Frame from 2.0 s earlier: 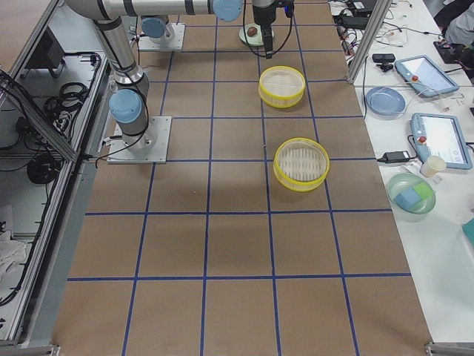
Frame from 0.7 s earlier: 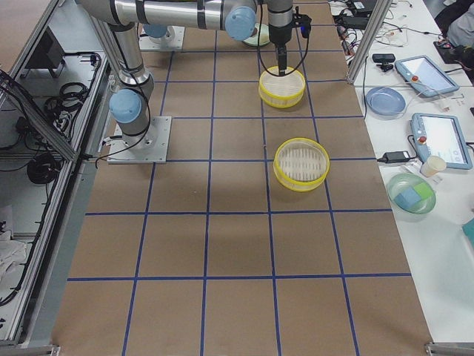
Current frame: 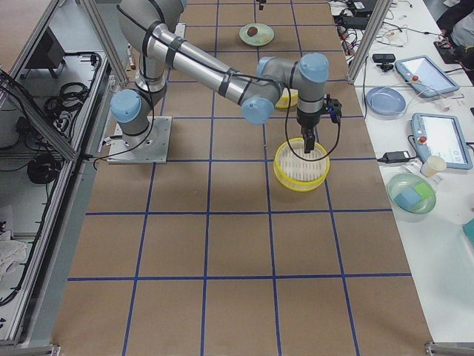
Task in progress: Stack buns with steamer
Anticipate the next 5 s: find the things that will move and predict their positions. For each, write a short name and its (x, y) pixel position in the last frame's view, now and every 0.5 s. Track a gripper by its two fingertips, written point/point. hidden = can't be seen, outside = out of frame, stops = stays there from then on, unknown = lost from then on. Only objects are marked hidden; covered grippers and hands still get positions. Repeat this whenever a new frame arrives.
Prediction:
yellow steamer tray: (301, 164) (301, 164) (301, 164) (301, 164) (301, 164) (301, 164) (301, 164) (300, 164) (298, 159) (297, 134) (297, 108)
white bun: (265, 37) (266, 37) (266, 37) (267, 36) (279, 40) (283, 50) (277, 65) (273, 73) (270, 75) hidden hidden
right gripper: (308, 153)/(307, 146) (307, 166)/(306, 159) (306, 180)/(305, 172) (305, 193)/(304, 184) (306, 192)/(305, 187) (307, 191)/(306, 188) (307, 191)/(306, 188) (306, 190)/(306, 187) (305, 185)/(305, 181) (303, 157)/(302, 153) (300, 128)/(299, 125)
left gripper: (260, 10)/(263, 8) (262, 18)/(265, 16) (264, 26)/(268, 24) (266, 34)/(270, 31) (278, 37)/(282, 36) (281, 46)/(286, 46) (275, 61)/(280, 61) (271, 67)/(280, 67) (268, 63)/(285, 63) (270, 45)/(284, 48) (271, 28)/(283, 34)

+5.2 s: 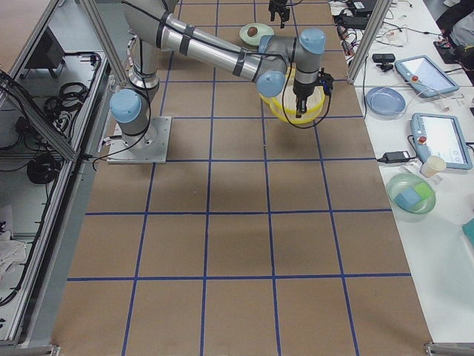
yellow steamer tray: (296, 99) (292, 88) (287, 77) (285, 73) stops
brown bun: (252, 31) hidden hidden hidden hidden hidden hidden (269, 15) (274, 20) (281, 28) (287, 36)
right gripper: (298, 118)/(298, 114) (293, 106)/(293, 102) (287, 93)/(287, 90) (284, 88)/(284, 84) (284, 89)/(284, 86) (283, 91)/(283, 86) (283, 91)/(283, 87) (282, 92)/(282, 87) (278, 85)/(278, 80) (273, 75)/(273, 69) (269, 65)/(268, 60)
left gripper: (272, 22)/(283, 28) (264, 21)/(276, 26) (257, 20)/(269, 25) (253, 21)/(265, 26) (253, 25)/(263, 30) (256, 23)/(265, 27) (261, 18)/(269, 22) (265, 14)/(272, 17) (272, 18)/(278, 21) (279, 26)/(285, 28) (285, 33)/(291, 35)

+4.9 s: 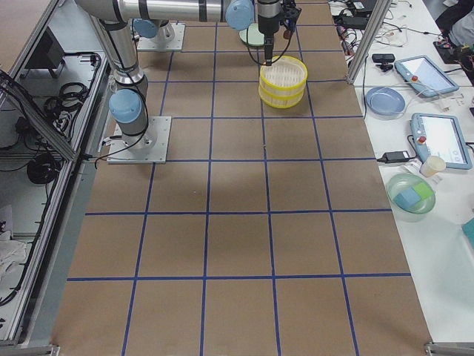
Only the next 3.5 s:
brown bun: (287, 34) (283, 47) (279, 59) (277, 66) stops
right gripper: (269, 66)/(268, 61) (267, 63)/(267, 58) (265, 60)/(265, 55) (265, 57)/(265, 52) stops
left gripper: (285, 32)/(291, 34) (282, 40)/(292, 41) (279, 47)/(293, 48) (278, 51)/(294, 51) outside outside outside outside

